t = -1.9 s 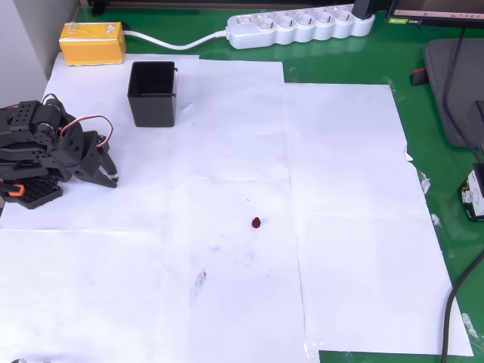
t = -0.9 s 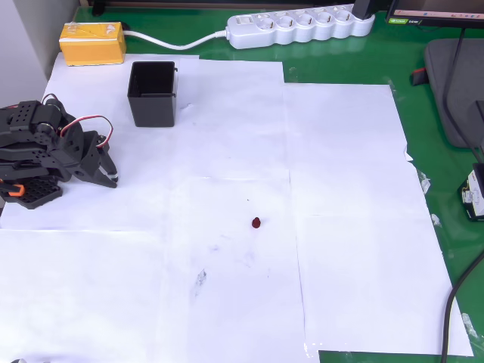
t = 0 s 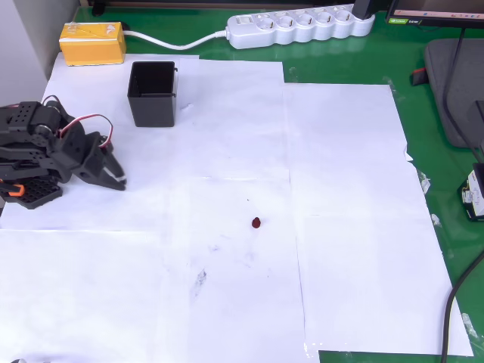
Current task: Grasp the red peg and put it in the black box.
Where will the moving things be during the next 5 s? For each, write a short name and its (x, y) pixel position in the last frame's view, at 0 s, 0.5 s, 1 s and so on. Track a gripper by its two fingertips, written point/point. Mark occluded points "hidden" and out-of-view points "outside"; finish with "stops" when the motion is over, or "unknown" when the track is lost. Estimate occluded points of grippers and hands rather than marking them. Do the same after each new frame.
black robot gripper: (125, 189)/(126, 182) (160, 195)/(160, 189) (161, 213)/(161, 206) (170, 214)/(170, 207) (182, 215)/(182, 209) (196, 219)/(199, 203) (209, 222)/(217, 197) (214, 224)/(216, 178) (221, 227)/(219, 171) (234, 232)/(231, 174) (245, 235)/(241, 177)

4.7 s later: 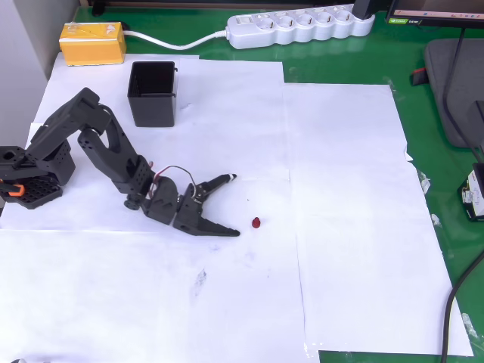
red peg: (256, 222) (256, 222) (256, 222) (256, 222) (256, 222) (256, 222) (256, 222) (257, 218) (266, 203) (281, 131) (238, 55)
black robot gripper: (240, 234)/(236, 175) (249, 236)/(244, 177) (256, 236)/(251, 178) (258, 235)/(253, 177) (260, 229)/(253, 172) (260, 229)/(255, 177) (260, 229)/(265, 203) (261, 225)/(263, 210) (269, 209)/(270, 197) (285, 138)/(283, 123) (240, 62)/(238, 46)

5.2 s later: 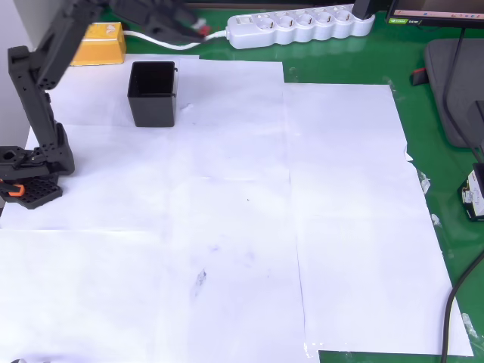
red peg: (204, 31) (160, 19) (149, 52) hidden hidden hidden hidden hidden hidden hidden hidden
black robot gripper: (206, 39)/(204, 23) (162, 28)/(161, 14) (147, 61)/(150, 51) (154, 81)/(157, 70) (153, 83)/(150, 62) (154, 86)/(149, 61) (158, 98)/(158, 87) (147, 150)/(149, 143) (131, 171)/(133, 165) (117, 181)/(118, 174) (118, 181)/(119, 174)

